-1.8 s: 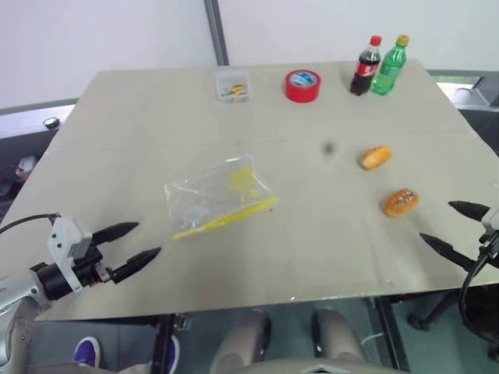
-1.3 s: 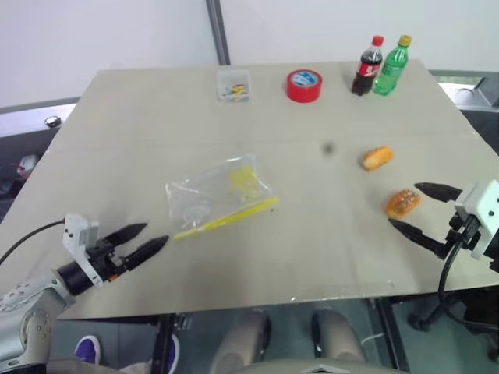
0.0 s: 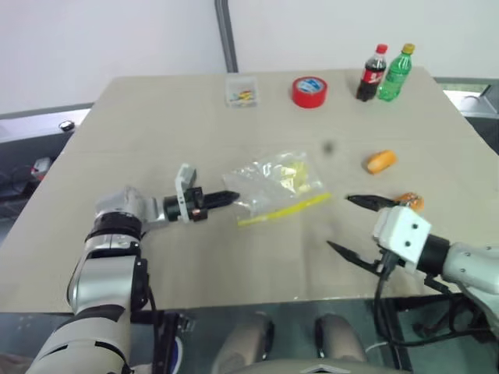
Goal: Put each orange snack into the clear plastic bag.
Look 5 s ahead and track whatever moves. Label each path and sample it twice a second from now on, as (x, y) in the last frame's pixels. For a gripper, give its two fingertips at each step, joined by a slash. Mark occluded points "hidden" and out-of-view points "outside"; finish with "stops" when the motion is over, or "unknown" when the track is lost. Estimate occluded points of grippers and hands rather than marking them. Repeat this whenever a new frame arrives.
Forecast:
clear plastic bag with yellow zipper: (275, 186) (284, 175) (279, 167) (281, 158) (271, 156) (264, 154) (278, 152) (290, 150) (292, 148) (292, 149) (285, 150)
seeded orange bread roll: (406, 206) (400, 203) (397, 201) (394, 202) (395, 201) hidden (397, 203) stops
golden orange bread roll: (381, 161) (375, 158) (372, 156) (371, 156) (370, 156) (370, 155) (371, 156) hidden hidden (375, 157) (372, 156)
left gripper: (239, 193)/(240, 196) (256, 170)/(258, 172) (251, 163)/(253, 166) (256, 158)/(267, 180) (260, 157)/(274, 183) (262, 163)/(269, 175) (259, 157)/(262, 160) (257, 151)/(259, 153) stops
right gripper: (327, 241)/(345, 198) (307, 209)/(325, 178) (315, 171)/(320, 163) (316, 147)/(319, 144) (303, 145)/(306, 142) (296, 145)/(298, 141) (318, 151)/(320, 148) (341, 158)/(343, 155) (355, 161)/(357, 158) (311, 153)/(314, 150) (285, 153)/(288, 150)

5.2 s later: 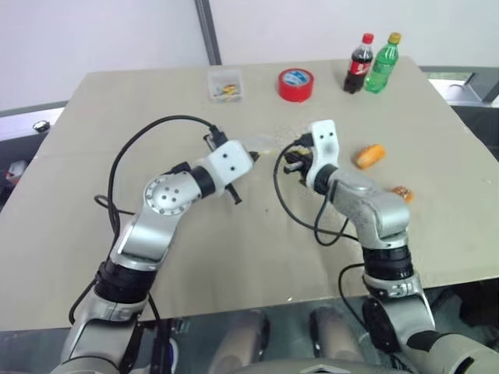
clear plastic bag with yellow zipper: (281, 150) (275, 150) (271, 147) (267, 144) (268, 145) (276, 147) (273, 163) (266, 169) (268, 168) stops
seeded orange bread roll: (396, 199) (398, 201) (398, 202) (398, 203) (398, 201) (353, 184) (305, 179) (278, 172) (270, 169) stops
left gripper: (257, 153)/(260, 155) (255, 156)/(257, 159) (251, 158)/(253, 160) (247, 159)/(249, 161) (250, 159)/(253, 161) (255, 161)/(257, 163) (262, 182)/(263, 185) (262, 194)/(263, 196) (251, 179)/(253, 182) (247, 175)/(249, 178) (246, 175)/(248, 178)
right gripper: (284, 156)/(287, 153) (318, 162)/(327, 157) (344, 170)/(360, 163) (382, 182)/(408, 181) (383, 198)/(406, 193) (342, 188)/(361, 180) (298, 182)/(310, 176) (274, 175)/(282, 170) (291, 167)/(311, 156) (315, 161)/(340, 150) (339, 162)/(364, 152)

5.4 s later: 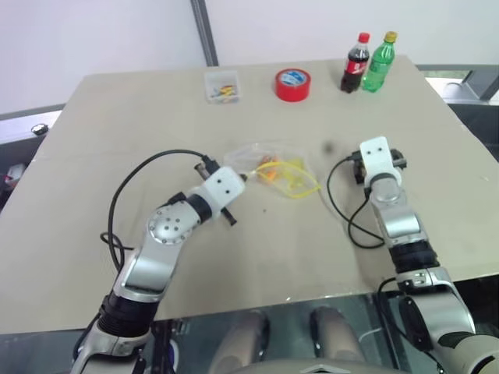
clear plastic bag with yellow zipper: (272, 168) (272, 168) (272, 168) (270, 167) (266, 166) (262, 167) (261, 171) (257, 171) (257, 171) (275, 169) (278, 166)
seeded orange bread roll: (269, 169) (269, 169) (270, 168) (264, 167) (254, 168) (248, 169) (246, 171) (243, 174) (239, 178) (256, 172) (262, 169)
golden orange bread roll: hidden (373, 147) (315, 175) (284, 188) (283, 182) (284, 174) (284, 179) (274, 174) (288, 169) (292, 166) (288, 161)
left gripper: (246, 175)/(247, 178) (246, 174)/(247, 177) (249, 173)/(250, 175) (249, 177)/(251, 180) (250, 186)/(251, 188) (250, 195)/(251, 197) (250, 197)/(252, 200) (252, 198)/(253, 200) (253, 201)/(254, 203) (258, 193)/(260, 197) (260, 189)/(267, 203)
right gripper: (358, 162)/(383, 154) (363, 154)/(381, 148) (310, 179)/(324, 173) (278, 190)/(290, 183) (278, 184)/(288, 178) (280, 175)/(288, 171) (279, 180)/(288, 175) (267, 172)/(276, 168) (288, 167)/(296, 162) (291, 167)/(298, 162) (286, 162)/(294, 157)

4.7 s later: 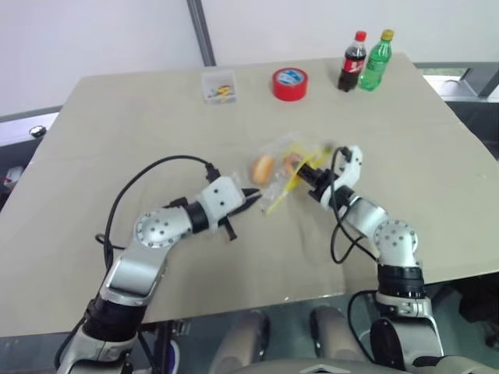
clear plastic bag with yellow zipper: (282, 168) (274, 165) (276, 162) (275, 161) (278, 164) (293, 165) (301, 167) (307, 171) stops
seeded orange bread roll: (263, 170) (262, 168) (262, 167) (263, 165) (274, 165) (286, 166) (288, 169) (292, 172) stops
golden orange bread roll: (294, 165) (285, 158) (280, 155) (281, 156) (295, 163) (305, 170) (306, 173) (312, 176) stops
left gripper: (260, 189)/(262, 195) (260, 189)/(271, 209) (260, 187)/(268, 199) (257, 186)/(260, 190) (251, 178)/(253, 182) (251, 167)/(254, 171) (257, 163)/(259, 168) (264, 163)/(266, 168) stops
right gripper: (292, 167)/(299, 161) (282, 159)/(290, 153) (278, 157)/(286, 151) (279, 161)/(289, 153) (283, 178)/(301, 162) (278, 175)/(301, 158) (291, 172)/(316, 156) (325, 179)/(346, 162) (345, 189)/(361, 169) (343, 205)/(363, 171) (349, 182)/(352, 178)

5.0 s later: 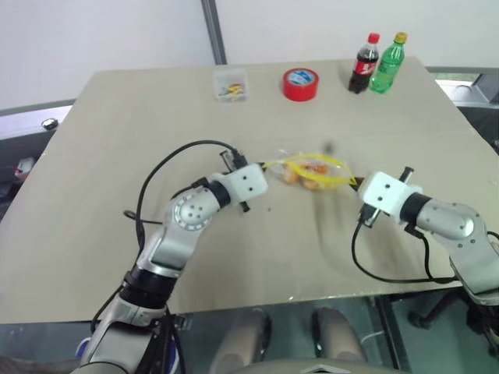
clear plastic bag with yellow zipper: (310, 170) (300, 134) (287, 145) (289, 142) (291, 141) (290, 140) (289, 138) (298, 146) (302, 162) (303, 166) (304, 166)
seeded orange bread roll: (292, 172) (278, 149) (261, 150) (264, 150) (264, 153) (265, 153) (267, 153) (278, 152) (283, 159) (284, 161) (286, 162)
golden orange bread roll: (313, 175) (299, 148) (283, 152) (285, 150) (285, 150) (286, 150) (289, 149) (301, 152) (305, 160) (305, 162) (309, 163)
left gripper: (264, 163)/(267, 168) (254, 114)/(257, 119) (249, 124)/(252, 129) (250, 122)/(253, 127) (250, 123)/(252, 128) (249, 123)/(251, 128) (247, 122)/(250, 128) (254, 134)/(256, 139) (266, 162)/(267, 167) (273, 167)/(274, 173) (274, 166)/(276, 172)
right gripper: (349, 182)/(352, 178) (366, 123)/(369, 118) (346, 164)/(359, 145) (333, 164)/(348, 143) (332, 153)/(348, 133) (333, 138)/(345, 123) (336, 124)/(340, 117) (346, 139)/(348, 134) (340, 173)/(346, 161) (316, 178)/(324, 159) (290, 173)/(293, 164)

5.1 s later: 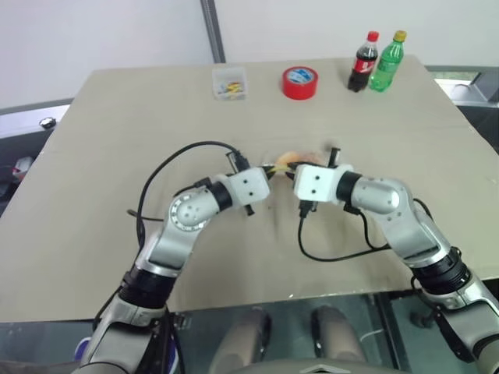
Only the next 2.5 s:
clear plastic bag with yellow zipper: (304, 166) (305, 166) (308, 162) (309, 145) (309, 147) (313, 174)
seeded orange bread roll: (287, 162) (288, 163) (288, 163) (287, 152) (289, 148) (292, 162)
golden orange bread roll: (310, 163) (311, 163) (310, 162) (310, 150) (310, 146) (312, 161)
left gripper: (274, 166)/(276, 171) (275, 166)/(277, 172) (273, 154)/(274, 160) (266, 129)/(268, 136) (250, 140)/(258, 156) (221, 191)/(240, 220)
right gripper: (285, 172)/(287, 164) (299, 173)/(301, 167) (331, 159)/(333, 153) (356, 129)/(359, 123) (360, 148)/(371, 132) (380, 217)/(405, 187)

